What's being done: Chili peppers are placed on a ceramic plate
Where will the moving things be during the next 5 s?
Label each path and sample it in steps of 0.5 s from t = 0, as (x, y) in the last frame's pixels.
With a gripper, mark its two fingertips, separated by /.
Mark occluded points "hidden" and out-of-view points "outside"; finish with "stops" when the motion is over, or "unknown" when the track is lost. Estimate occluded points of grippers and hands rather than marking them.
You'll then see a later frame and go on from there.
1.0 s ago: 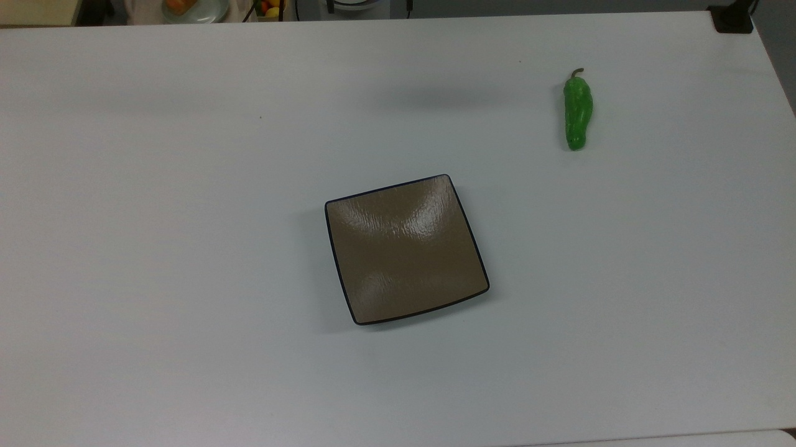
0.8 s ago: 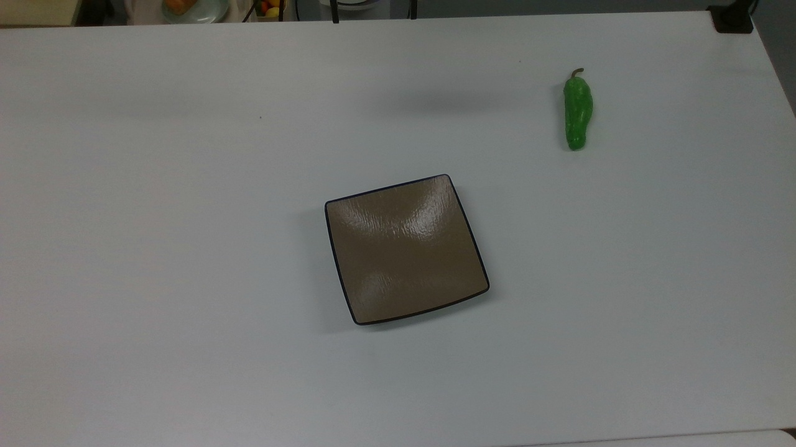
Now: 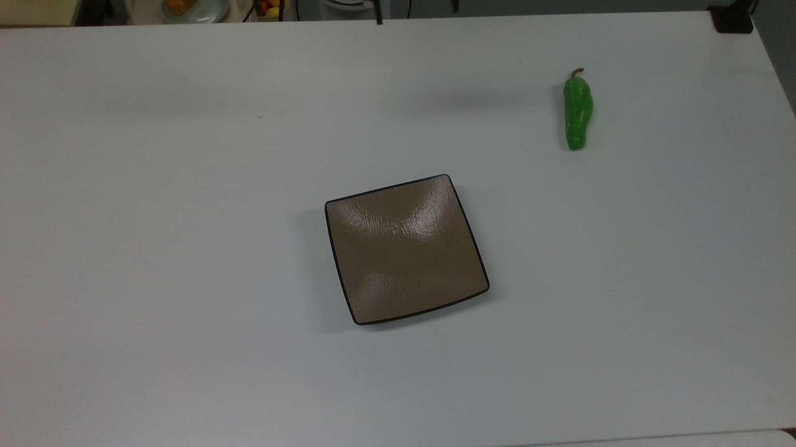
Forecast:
green chili pepper: (578, 110) (578, 110) (578, 110) (578, 110) (578, 110) (577, 110) (574, 110) (571, 100) (560, 53) (498, 34) (426, 55)
black two-finger gripper: (379, 24)/(455, 12) (476, 17)/(549, 1) (549, 34)/(615, 21) (568, 68)/(626, 64) (560, 98)/(613, 101) (554, 113)/(598, 116) (556, 117)/(587, 115) (556, 107)/(582, 104) (544, 59)/(575, 54) (480, 40)/(512, 37) (409, 63)/(441, 60)

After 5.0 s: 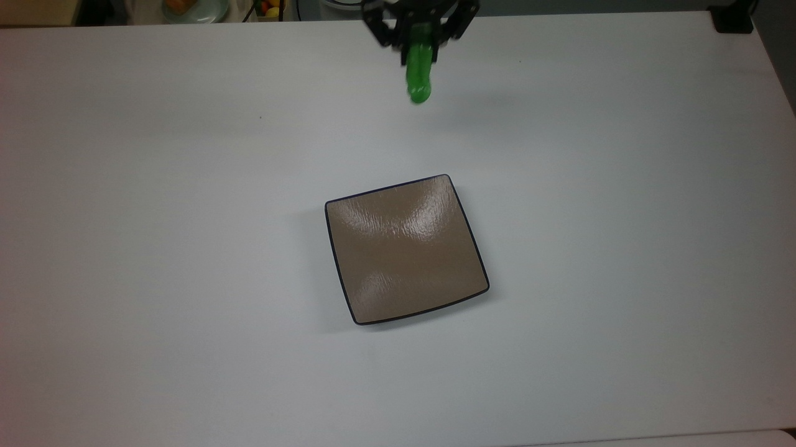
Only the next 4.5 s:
green chili pepper: (420, 57) (392, 161) (392, 224) (398, 254) (402, 271) (394, 269) stops
black two-finger gripper: (403, 65)/(435, 62) (377, 170)/(408, 170) (378, 233)/(408, 233) (383, 260)/(417, 261) (386, 270)/(427, 273) (379, 259)/(439, 263) (365, 167)/(437, 171) (356, 89)/(430, 93) outside (351, 29)/(427, 21)

